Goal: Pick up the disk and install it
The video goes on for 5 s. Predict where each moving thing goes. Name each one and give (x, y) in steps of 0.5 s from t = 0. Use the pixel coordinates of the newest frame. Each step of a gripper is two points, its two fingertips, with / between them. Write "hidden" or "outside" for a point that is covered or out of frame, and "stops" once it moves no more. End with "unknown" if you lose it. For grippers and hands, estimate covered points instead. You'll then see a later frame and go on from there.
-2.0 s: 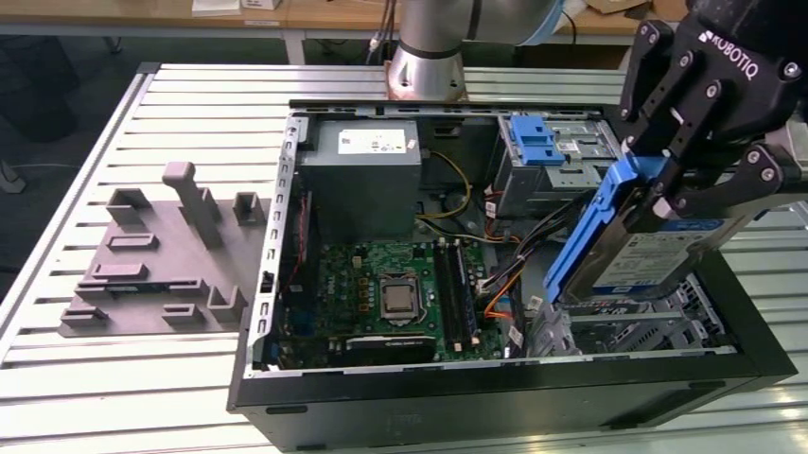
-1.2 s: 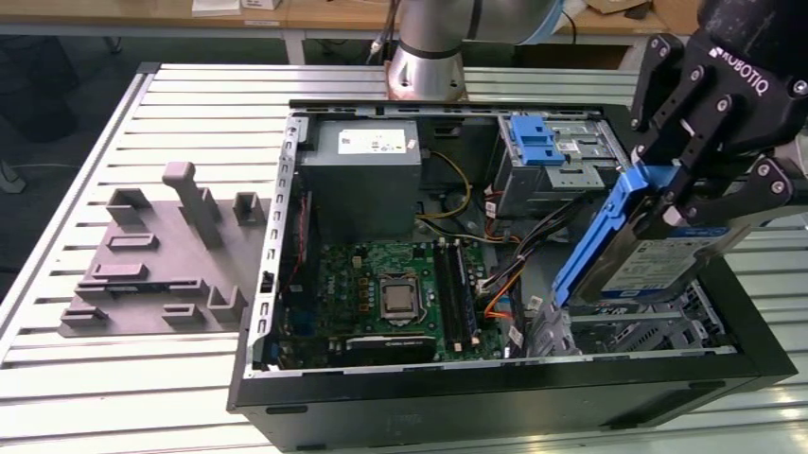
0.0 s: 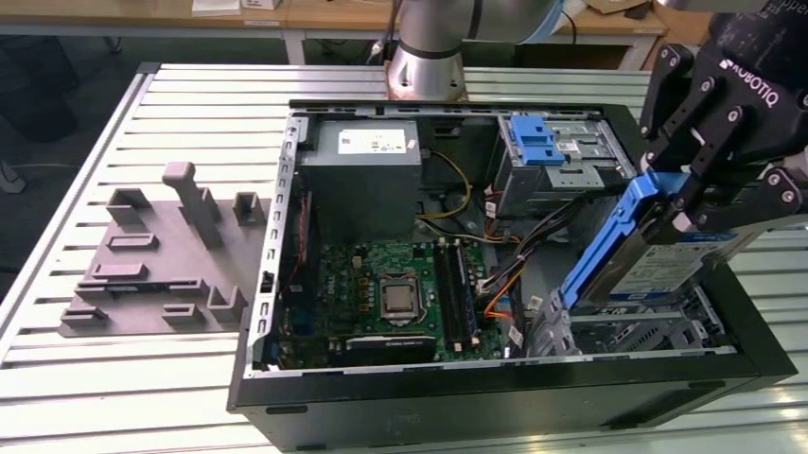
hard disk in blue caddy: (660, 245) (659, 248) (659, 250) (659, 250) (646, 265) (633, 281) (619, 296) (606, 311) stops
black robot gripper: (640, 219)/(650, 240) (637, 224)/(647, 244) (636, 226)/(646, 246) (636, 226)/(646, 246) (631, 230)/(641, 249) (626, 235)/(636, 252) (620, 240)/(630, 254) (615, 245)/(625, 257) (614, 244)/(621, 253) (612, 246)/(618, 253) (610, 250)/(616, 257)

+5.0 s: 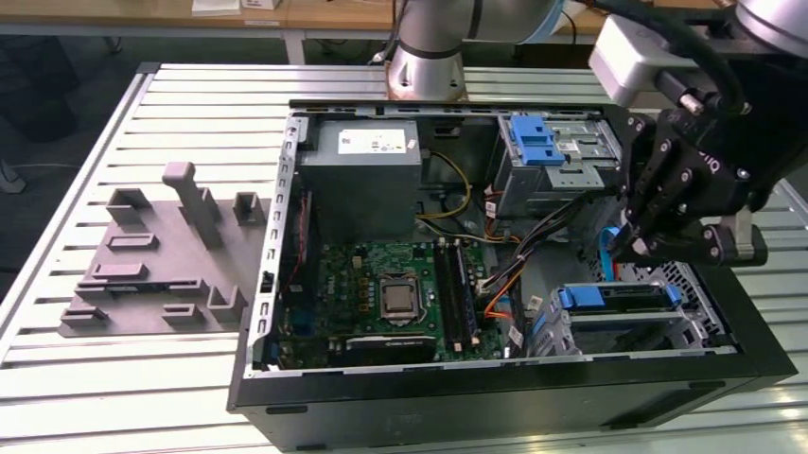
black robot gripper: (610, 250)/(616, 257) (605, 257)/(612, 264) (603, 261)/(610, 269) (603, 262)/(610, 270) (603, 262)/(610, 270) (611, 262)/(617, 269) (623, 261)/(630, 269) (633, 262)/(640, 270) (639, 261)/(645, 268) (641, 258)/(648, 266) (644, 255)/(651, 263)

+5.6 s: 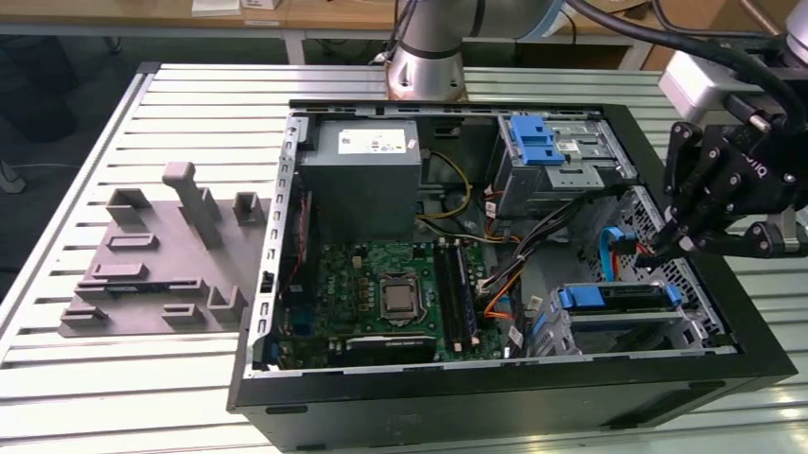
black robot gripper: (646, 252)/(654, 260) (643, 252)/(650, 261) (640, 254)/(647, 262) (638, 257)/(644, 265) (638, 261)/(644, 269) (638, 265)/(645, 273) (639, 269)/(645, 276) (638, 273)/(644, 281) (635, 277)/(641, 285) stops

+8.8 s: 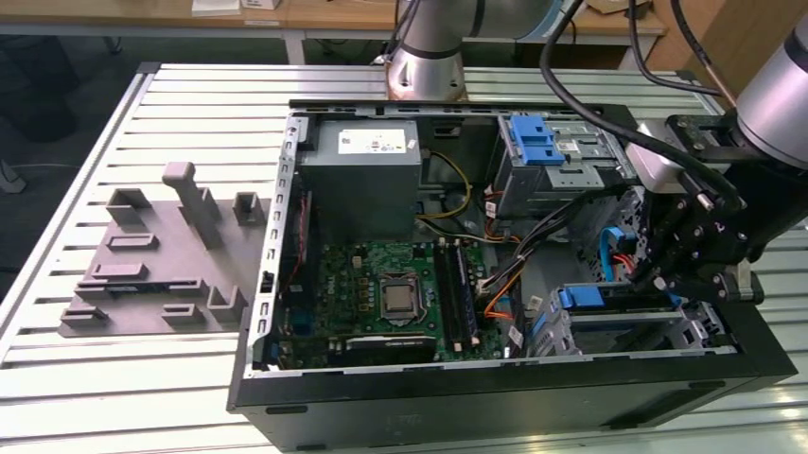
black robot gripper: (630, 280)/(636, 289) (631, 276)/(638, 290) (632, 273)/(640, 289) (634, 271)/(642, 286) (637, 268)/(644, 282) (638, 267)/(645, 281) (638, 267)/(645, 281) (639, 264)/(647, 278) (640, 261)/(649, 275) (641, 257)/(651, 271) (643, 253)/(653, 267)

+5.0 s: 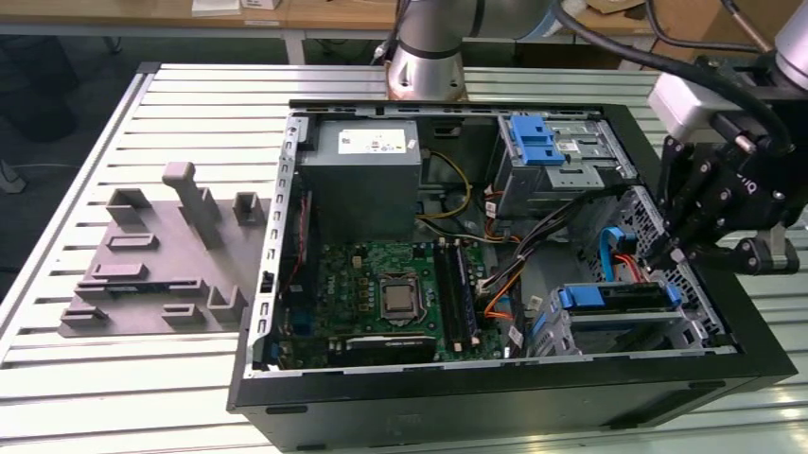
black robot gripper: (643, 253)/(653, 267) (638, 251)/(648, 265) (633, 249)/(642, 263) (631, 246)/(640, 259) (629, 243)/(638, 256) (627, 240)/(636, 252) (625, 237)/(634, 248) (617, 237)/(627, 248) (614, 236)/(622, 247) (612, 232)/(622, 248) (610, 229)/(622, 250)

